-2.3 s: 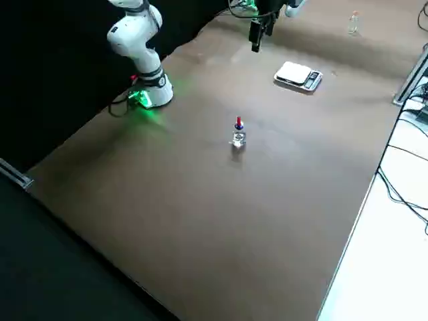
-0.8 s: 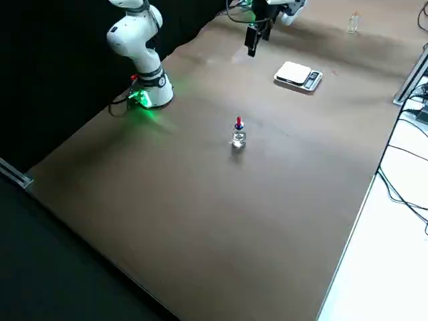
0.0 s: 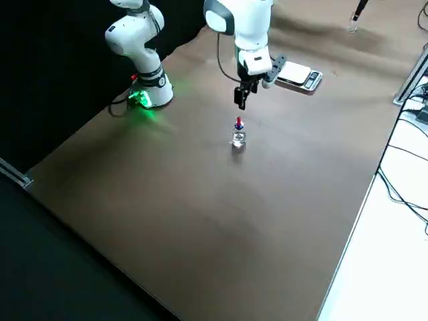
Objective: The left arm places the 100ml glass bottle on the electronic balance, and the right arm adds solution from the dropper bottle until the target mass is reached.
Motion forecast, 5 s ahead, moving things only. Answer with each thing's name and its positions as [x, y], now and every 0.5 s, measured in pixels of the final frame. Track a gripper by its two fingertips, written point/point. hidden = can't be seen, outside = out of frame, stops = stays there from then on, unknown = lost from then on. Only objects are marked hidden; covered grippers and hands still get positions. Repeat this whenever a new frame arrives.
clear glass bottle: [353, 23] [354, 23] [354, 23] [354, 24] [352, 26] [338, 34] [324, 43] [313, 52] [307, 57] [302, 60] [298, 63]
robot's left gripper: [354, 19]/[357, 12] [353, 18]/[355, 13] [353, 18]/[355, 14] [354, 17]/[356, 14] [355, 17]/[358, 14] [340, 22]/[343, 19] [324, 39]/[328, 35] [313, 45]/[316, 41] [307, 50]/[310, 46] [301, 54]/[304, 50] [299, 54]/[303, 50]
robot's right gripper: [243, 107]/[254, 92] [241, 117]/[250, 104] [239, 121]/[247, 110] [238, 123]/[244, 114] [238, 124]/[243, 115] [238, 124]/[242, 117] [239, 124]/[242, 118] stops

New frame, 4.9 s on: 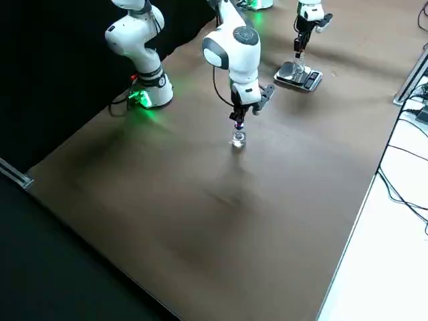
dropper with red bulb: [239, 126] [239, 126] [239, 126] [239, 126] [239, 126] [240, 124] [240, 122] [241, 119] [242, 117] [244, 113] [245, 107]
robot's left gripper: [299, 54]/[302, 50] [301, 54]/[308, 47] [315, 41]/[321, 35] [350, 2]/outside outside outside outside outside outside stops
robot's right gripper: [241, 122]/[241, 121] [241, 122]/[241, 121] [240, 122]/[241, 120] [240, 122]/[242, 120] [240, 122]/[241, 120] [241, 119]/[243, 117] [242, 118]/[243, 116] [243, 115]/[244, 113] [246, 114]/[247, 112] [245, 110]/[247, 107] [245, 106]/[246, 104]

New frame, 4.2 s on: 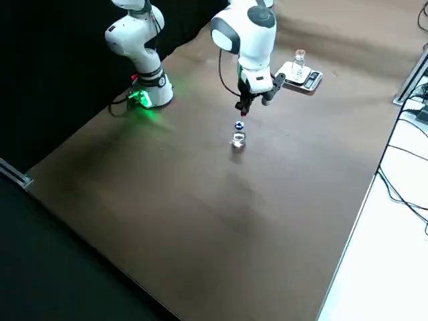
dropper with red bulb: [243, 116] [244, 110] [246, 105] [247, 99] [255, 80] [261, 65] [267, 55] [273, 44] [281, 34] [288, 25] [295, 18]
robot's right gripper: [245, 112]/[246, 110] [245, 109]/[246, 107] [246, 103]/[248, 100] [249, 95]/[250, 93] [257, 73]/[259, 70] [261, 63]/[263, 60] [266, 55]/[267, 52] [273, 42]/[275, 39] [279, 33]/[281, 30] [289, 22]/[290, 19] [294, 15]/[296, 12]

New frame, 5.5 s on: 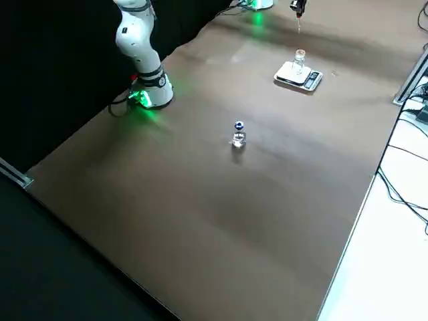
dropper with red bulb: [298, 17] [300, 24] [302, 30] [303, 35] [303, 37] [302, 40] [302, 41] [302, 41] [302, 41] [302, 41] [297, 41]
robot's right gripper: [298, 16]/[299, 13] [301, 22]/[302, 19] [303, 30]/[305, 27] [304, 33]/[305, 31] [303, 36]/[304, 34] stops

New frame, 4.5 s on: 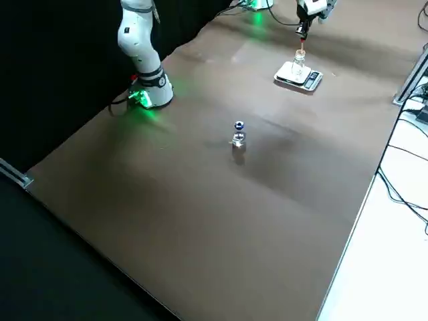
dropper with red bulb: [302, 41] [297, 41] [291, 41] [284, 44] [271, 63] [259, 82] [249, 97] [245, 103] [242, 107] [239, 110] [239, 112]
robot's right gripper: [303, 38]/[303, 38] [303, 35]/[303, 34] [299, 31]/[300, 30] [286, 39]/[286, 38] [266, 65]/[267, 64] [258, 81]/[259, 81] [251, 91]/[252, 91] [247, 97]/[248, 97] [242, 103]/[242, 102] [240, 105]/[241, 105] [242, 106]/[242, 105]

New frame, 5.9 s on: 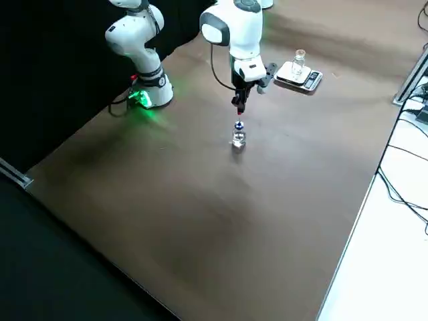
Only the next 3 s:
dropper with red bulb: [239, 115] [239, 119] [239, 123] [239, 126] stops
robot's right gripper: [242, 109]/[242, 109] [241, 114]/[242, 112] [239, 118]/[245, 106] [238, 111]/[245, 95] [243, 91]/[250, 76] [246, 46]/[253, 30] [243, 33]/[252, 19]

